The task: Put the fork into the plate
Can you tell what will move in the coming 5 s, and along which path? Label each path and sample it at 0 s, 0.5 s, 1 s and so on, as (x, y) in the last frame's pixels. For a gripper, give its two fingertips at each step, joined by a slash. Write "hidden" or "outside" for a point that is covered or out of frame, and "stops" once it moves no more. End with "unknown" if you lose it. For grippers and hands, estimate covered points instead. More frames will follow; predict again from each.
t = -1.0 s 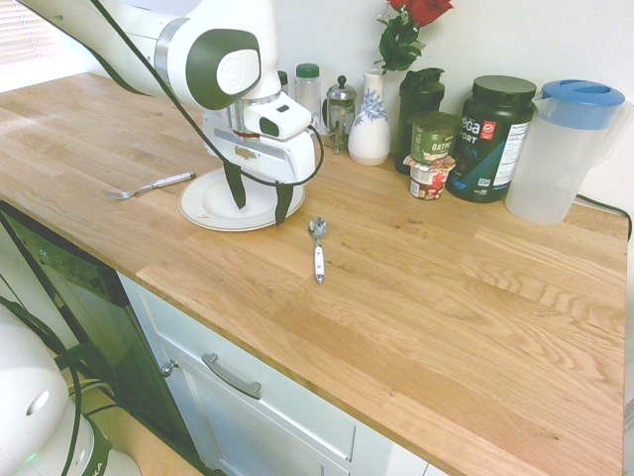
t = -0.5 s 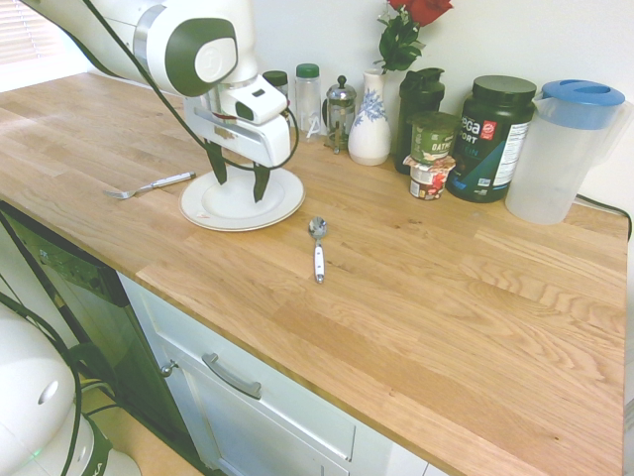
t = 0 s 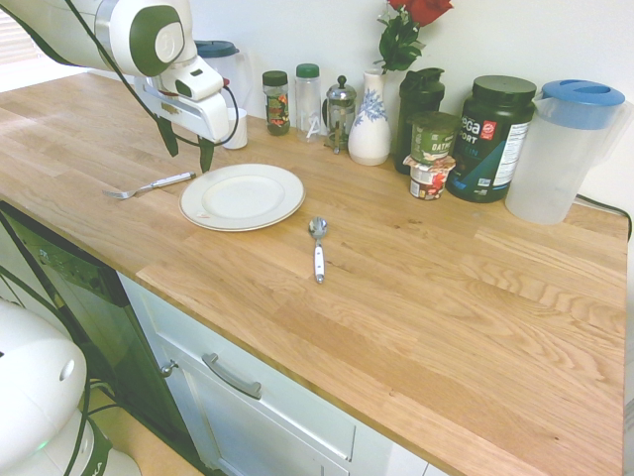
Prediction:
metal fork with white handle: (151, 185) (151, 185) (151, 185) (151, 185) (151, 186) (151, 186) (152, 187) (174, 163) (212, 164) (216, 187) (221, 196)
gripper: (207, 169)/(179, 154) (175, 170)/(149, 156) (171, 182)/(147, 169) (169, 190)/(147, 177) (175, 189)/(153, 176) (169, 185)/(155, 177) (165, 182)/(161, 180) (181, 158)/(180, 158) (230, 158)/(229, 157) (226, 183)/(226, 183) (233, 192)/(233, 192)

